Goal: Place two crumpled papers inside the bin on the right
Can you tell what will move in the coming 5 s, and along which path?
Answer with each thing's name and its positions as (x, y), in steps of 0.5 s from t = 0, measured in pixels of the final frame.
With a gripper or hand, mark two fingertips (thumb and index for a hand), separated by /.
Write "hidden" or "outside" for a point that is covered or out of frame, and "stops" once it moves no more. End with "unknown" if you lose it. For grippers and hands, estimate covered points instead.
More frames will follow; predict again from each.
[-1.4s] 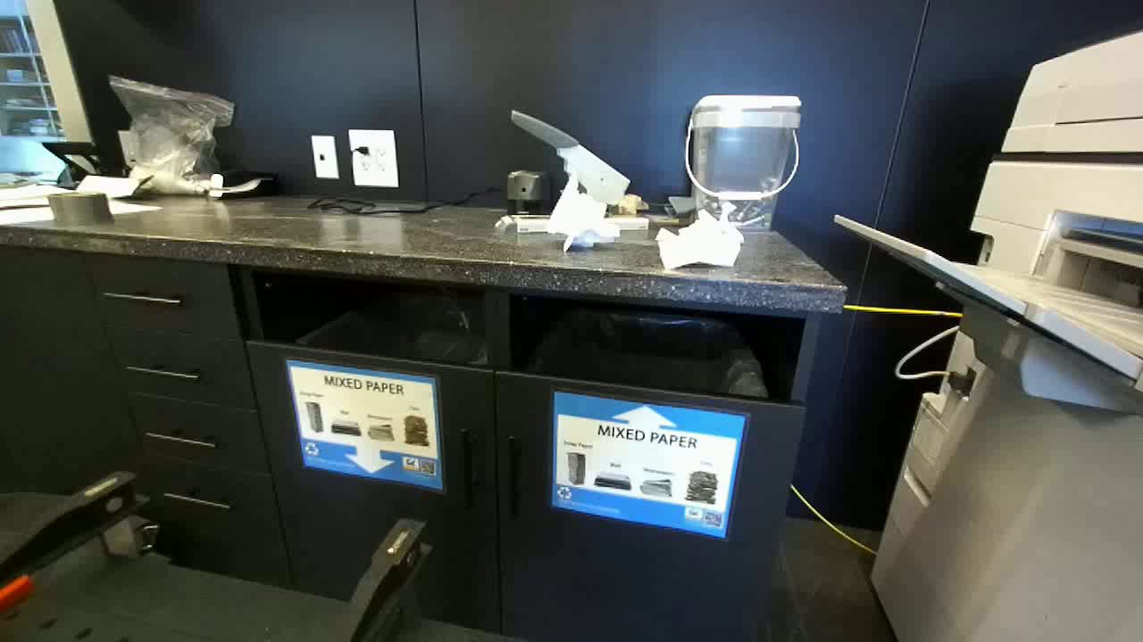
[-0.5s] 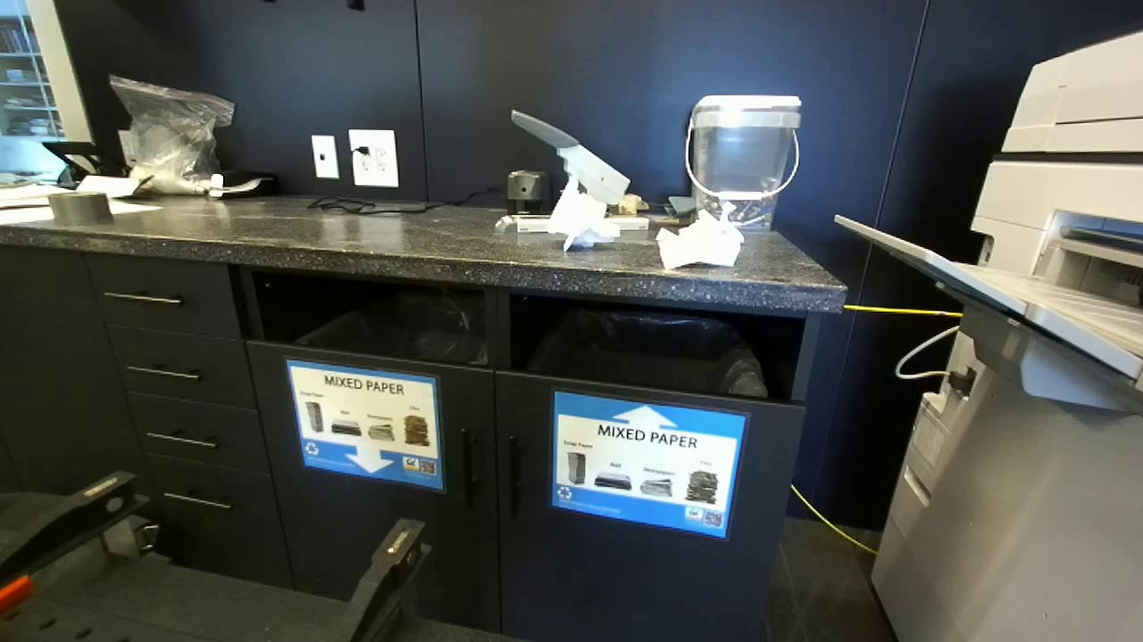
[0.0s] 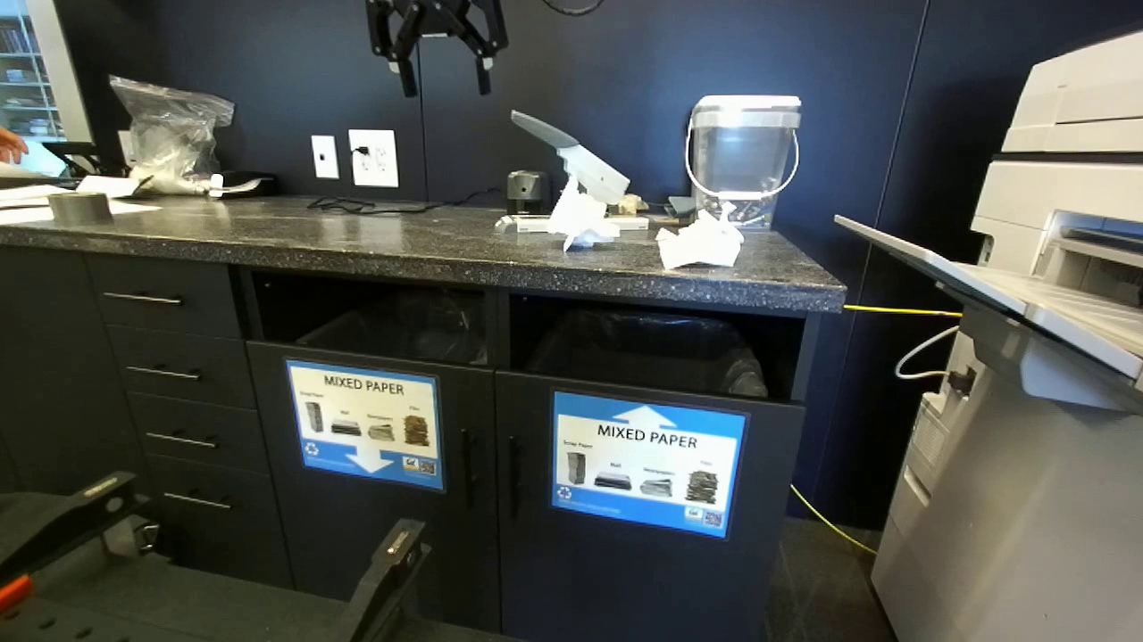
crumpled white paper: (580, 216) (580, 216) (580, 216) (580, 216) (580, 217) (580, 218) (579, 218) (573, 219) (557, 222) (524, 235) (500, 282)
human hand on the right: (12, 160)/(27, 152) (42, 155)/(58, 153) (71, 150)/(90, 154) (99, 145)/(120, 155) (103, 151)/(124, 159) (107, 154)/(127, 161) (105, 148)/(130, 152) (80, 161)/(112, 161) (71, 167)/(104, 165) (33, 142)/(57, 141) outside
gripper: (487, 92)/(419, 96) (556, 129)/(494, 134) (576, 166)/(519, 166) (586, 200)/(532, 199) (598, 217)/(546, 216) (602, 232)/(552, 232) (592, 238)/(570, 237) (581, 240)/(571, 240) (561, 245)/(551, 245) (526, 256)/(515, 257) (477, 327)/(466, 327)

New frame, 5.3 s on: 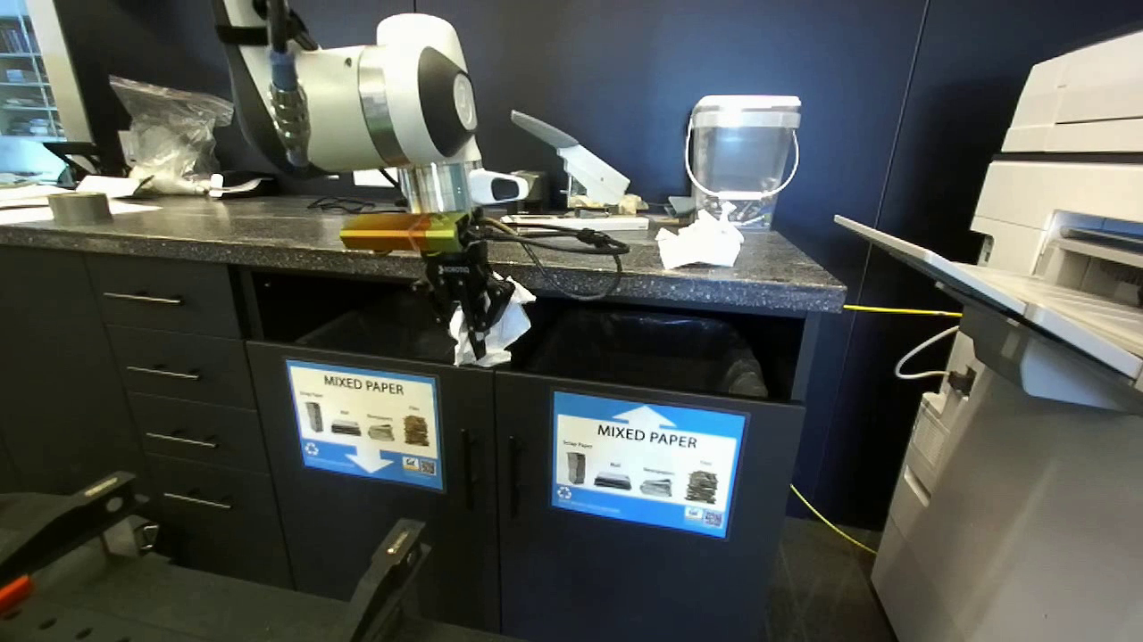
crumpled white paper: (489, 323) (494, 324) (498, 324) (523, 340) (551, 340) (570, 337) hidden hidden hidden hidden hidden
gripper: (480, 355)/(469, 354) (494, 343)/(483, 341) (488, 355)/(477, 354) (508, 376)/(497, 374) (535, 380)/(526, 377) (557, 379)/(547, 377) (557, 380)/(548, 378) (558, 379)/(549, 377) (568, 367)/(559, 364) (590, 338)/(581, 336) (593, 345)/(564, 338)

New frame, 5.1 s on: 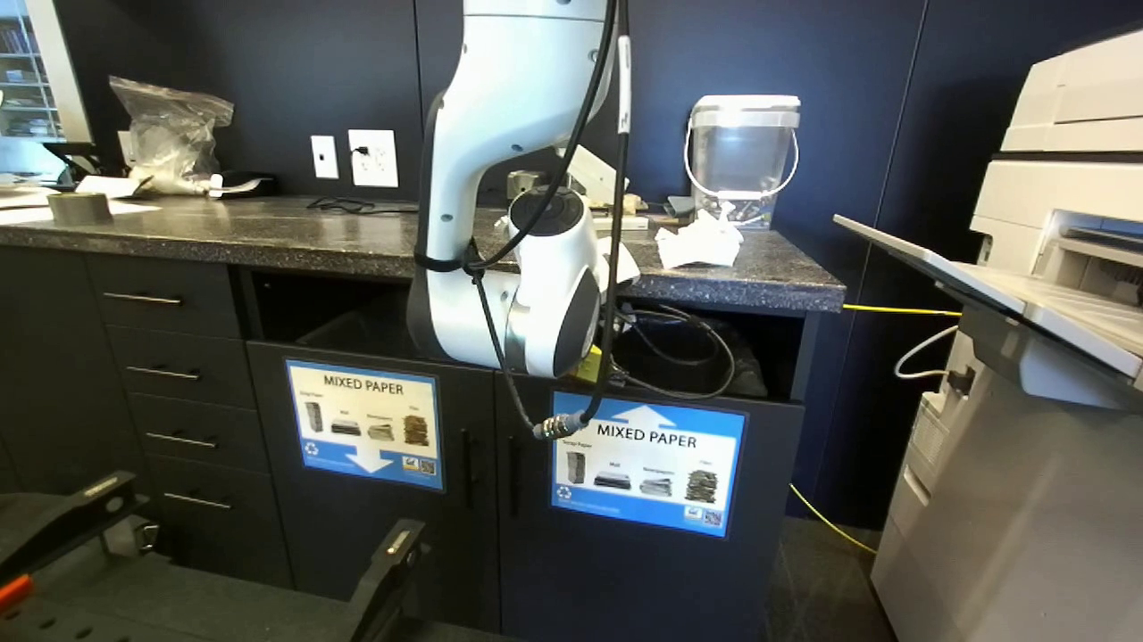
gripper: (596, 346)/(560, 336) (597, 346)/(545, 339) (583, 331)/(530, 333) (565, 336)/(508, 342) (573, 309)/(511, 318) (636, 237)/(570, 251) (677, 165)/(610, 185) (704, 181)/(639, 198) (721, 216)/(661, 223) (732, 245)/(680, 239) (729, 251)/(683, 242)

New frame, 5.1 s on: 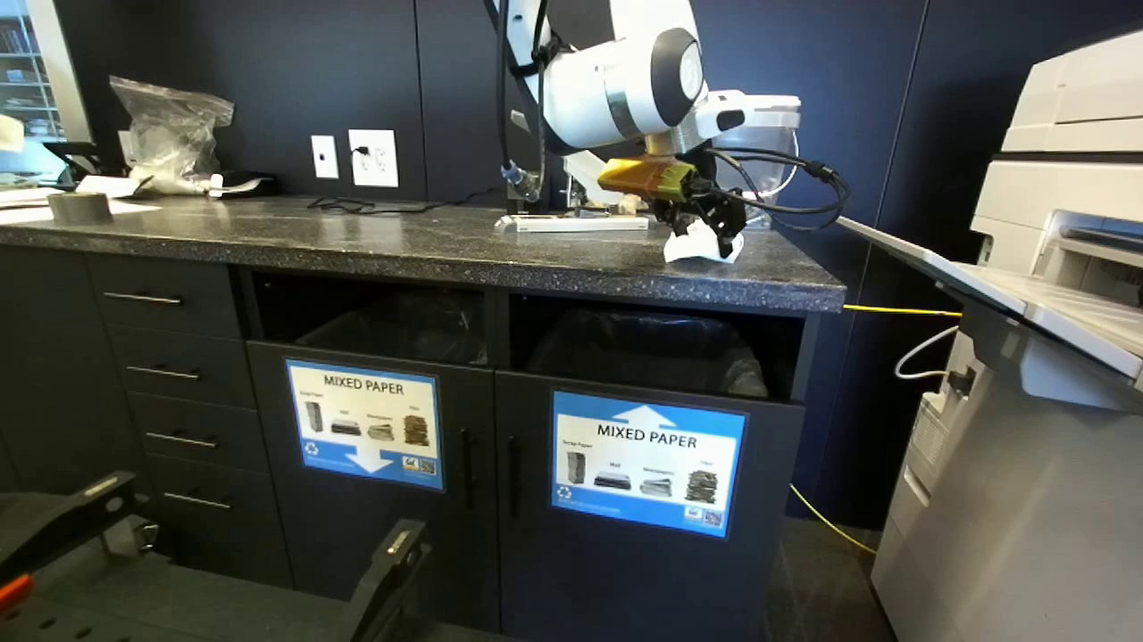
crumpled white paper: (702, 244) (700, 243) (689, 241) (655, 239) (610, 242) (567, 248) (535, 270) (517, 339) (543, 357) (553, 358) (563, 360)
gripper: (727, 253)/(685, 245) (712, 256)/(698, 253) (699, 255)/(694, 254) (660, 255)/(655, 254) (617, 259)/(611, 258) (571, 264)/(565, 264) (543, 281)/(537, 281) (521, 355)/(515, 355) (554, 367)/(548, 366) (564, 358)/(559, 358) (574, 358)/(569, 358)

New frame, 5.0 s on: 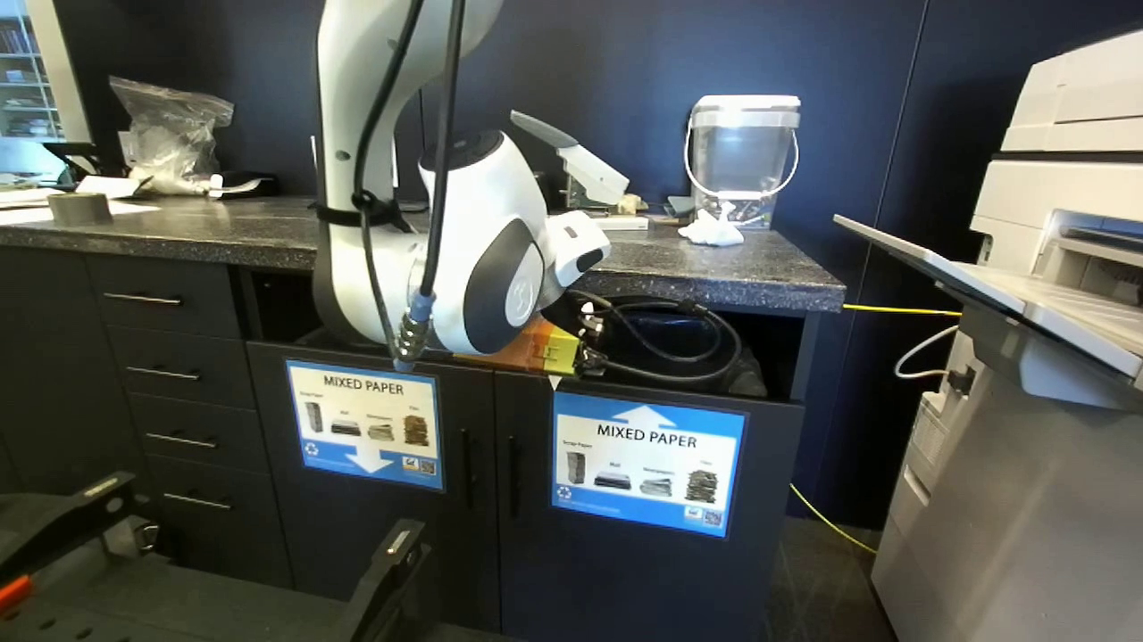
gripper: (574, 358)/(569, 358) (584, 365)/(579, 364) (594, 357)/(589, 356) (594, 358)/(590, 357) (599, 359)/(571, 355) (601, 350)/(549, 345) (597, 347)/(545, 344) (599, 331)/(545, 333) (602, 329)/(542, 339) (586, 287)/(517, 300) (518, 176)/(434, 180)

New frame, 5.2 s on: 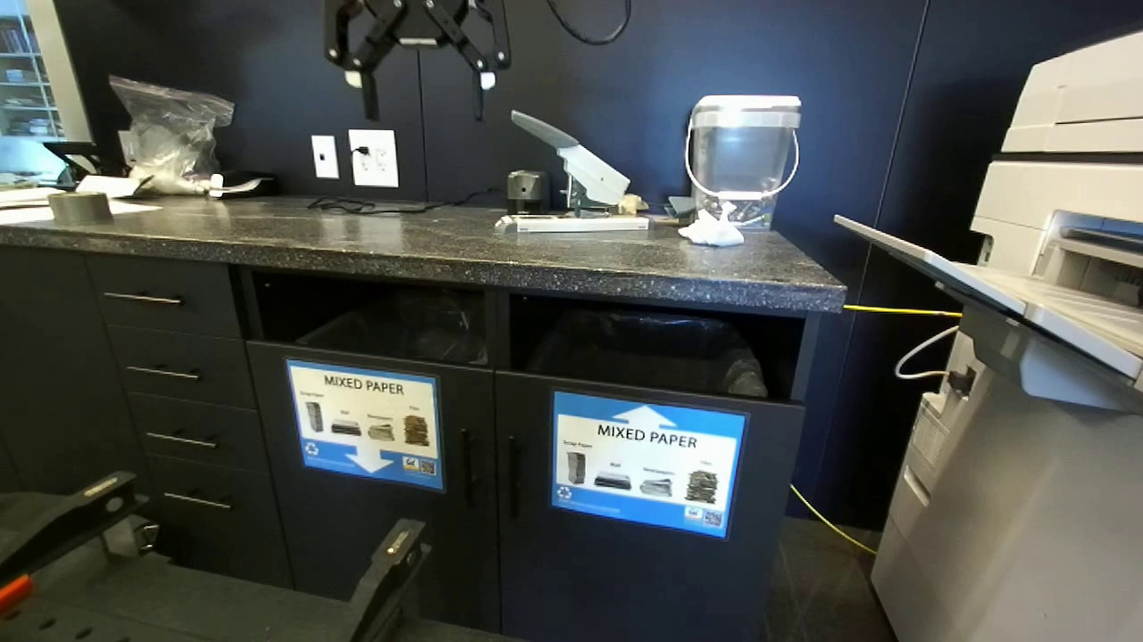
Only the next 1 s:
gripper: (483, 119)/(385, 120) outside/(258, 11) outside

